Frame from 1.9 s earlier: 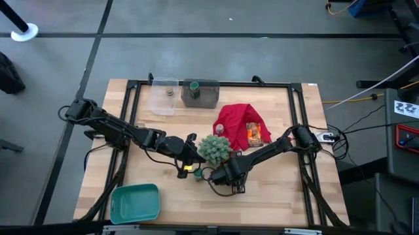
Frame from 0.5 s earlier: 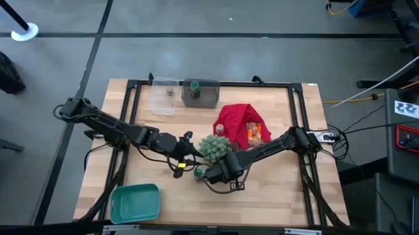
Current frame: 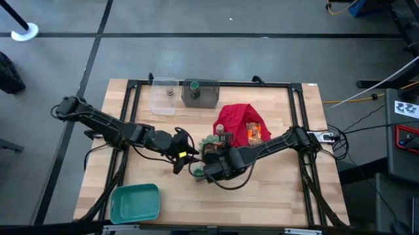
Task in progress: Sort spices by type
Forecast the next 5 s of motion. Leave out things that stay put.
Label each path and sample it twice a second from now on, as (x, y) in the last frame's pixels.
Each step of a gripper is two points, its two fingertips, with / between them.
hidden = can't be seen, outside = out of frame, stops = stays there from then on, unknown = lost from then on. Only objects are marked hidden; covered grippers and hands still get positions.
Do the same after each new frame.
orange spice packet: (210, 149) (207, 149) (203, 148) (189, 154) (159, 168) (131, 187) (132, 194) hidden hidden hidden hidden
robot's left gripper: (199, 153)/(199, 159) (199, 145)/(201, 151) (198, 148)/(198, 149) (191, 151)/(191, 151) (146, 161)/(146, 161) (132, 182)/(132, 182) (135, 190)/(135, 190) (139, 191)/(139, 191) (135, 192)/(137, 197) (138, 190)/(139, 195) (141, 191)/(142, 194)
robot's right gripper: (220, 150)/(220, 149) (211, 151)/(211, 150) (207, 152)/(207, 151) (203, 159)/(205, 151) (213, 161)/(213, 150) (217, 157)/(217, 146) (219, 151)/(219, 140) (219, 151)/(219, 141) stops

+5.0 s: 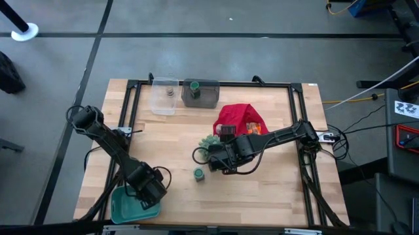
robot's left gripper: (141, 191)/(142, 193) (147, 193)/(147, 193) (153, 189)/(153, 189) (157, 192)/(158, 192) (157, 193)/(161, 196) (165, 193)/(168, 197) (181, 178)/(182, 184) (186, 169)/(188, 174) (188, 170)/(189, 175) (188, 170)/(189, 175) (193, 171)/(193, 182)
robot's right gripper: (222, 152)/(222, 141) (226, 150)/(226, 140) (226, 150)/(226, 140) (226, 150)/(226, 140) (227, 150)/(226, 140) (229, 148)/(229, 137) (233, 144)/(234, 133) (239, 139)/(240, 127) (246, 134)/(247, 122) (256, 136)/(258, 125) (258, 137)/(260, 126)

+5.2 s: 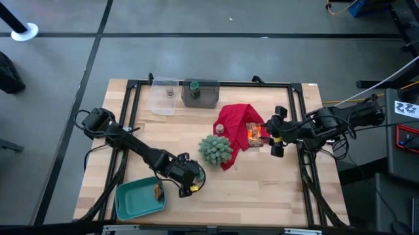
green-capped spice jar: (199, 175) (200, 174) (201, 174) (201, 154) (199, 122) (197, 89) hidden hidden hidden hidden hidden
robot's left gripper: (195, 172)/(196, 184) (201, 169)/(202, 181) (202, 166)/(203, 174) (206, 167)/(207, 175) (208, 125)/(211, 134) (196, 85)/(202, 91) (193, 81)/(198, 86) (196, 81)/(201, 87) (193, 85)/(198, 90) (190, 86)/(196, 90) (188, 87)/(194, 92)
robot's right gripper: (259, 137)/(260, 127) (258, 139)/(259, 129) (258, 143)/(260, 133) (254, 145)/(256, 136) (254, 146)/(255, 136) stops

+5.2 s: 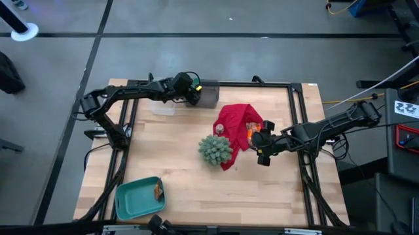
orange spice packet: (254, 134) (254, 134) (254, 134) (254, 134) (254, 134) (254, 134) (253, 133) (253, 133) (250, 134) (248, 136) (245, 139)
robot's left gripper: (188, 88)/(194, 92) (187, 90)/(195, 95) (184, 87)/(191, 93) (180, 92)/(187, 99) (180, 96)/(187, 104) (180, 96)/(186, 104) (180, 96)/(186, 104) (180, 96)/(186, 104) (184, 98)/(189, 106) (191, 103)/(196, 112) (205, 117)/(206, 127)
robot's right gripper: (251, 148)/(253, 138) (252, 148)/(253, 138) (252, 149)/(254, 140) (254, 150)/(255, 141) (255, 149)/(256, 140) (255, 144)/(256, 137) (256, 143)/(256, 143) (255, 143)/(255, 143) (254, 139)/(254, 139) (252, 136)/(252, 136) (251, 133)/(251, 133)

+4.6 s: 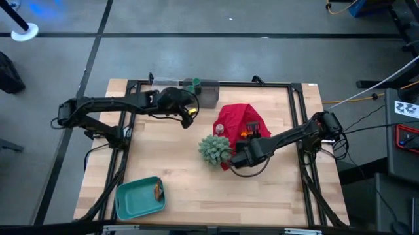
orange spice packet: (247, 136) (244, 139) hidden (225, 135) (223, 133) (222, 132) (217, 130) (204, 130) (185, 156) (166, 182) (157, 191)
robot's left gripper: (192, 103)/(196, 112) (206, 119)/(207, 130) (219, 126)/(219, 137) (232, 123)/(233, 135) (234, 117)/(235, 127) (235, 123)/(235, 123) (229, 122)/(229, 122) (198, 125)/(198, 125) (168, 159)/(168, 159) (158, 183)/(158, 183) (149, 182)/(149, 182)
robot's right gripper: (252, 136)/(252, 136) (251, 132)/(251, 132) (245, 126)/(245, 126) (241, 120)/(241, 120) (240, 121)/(240, 121) (239, 121)/(239, 121) (237, 125)/(237, 119) (239, 128)/(239, 118) (228, 140)/(228, 130) (204, 163)/(200, 151) (204, 162)/(201, 151)

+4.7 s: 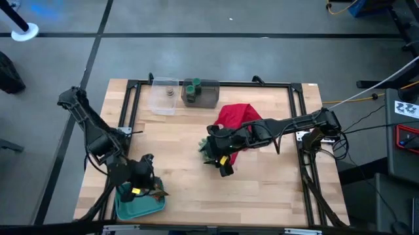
robot's left gripper: (155, 188)/(155, 188) (148, 177)/(148, 177) (150, 185)/(150, 185) (151, 181)/(151, 181) (153, 185)/(153, 185) (151, 183)/(153, 189) (155, 171)/(157, 177) (164, 130)/(167, 135) (165, 128)/(168, 133) (165, 125)/(169, 130) (165, 117)/(169, 121)
robot's right gripper: (204, 163)/(201, 151) (205, 162)/(202, 151) (207, 162)/(204, 151) (207, 162)/(204, 151) (207, 162)/(204, 151) (207, 162)/(204, 151) (219, 156)/(216, 144) (236, 134)/(234, 124) (244, 103)/(244, 94) (242, 93)/(244, 85) (232, 112)/(229, 104)

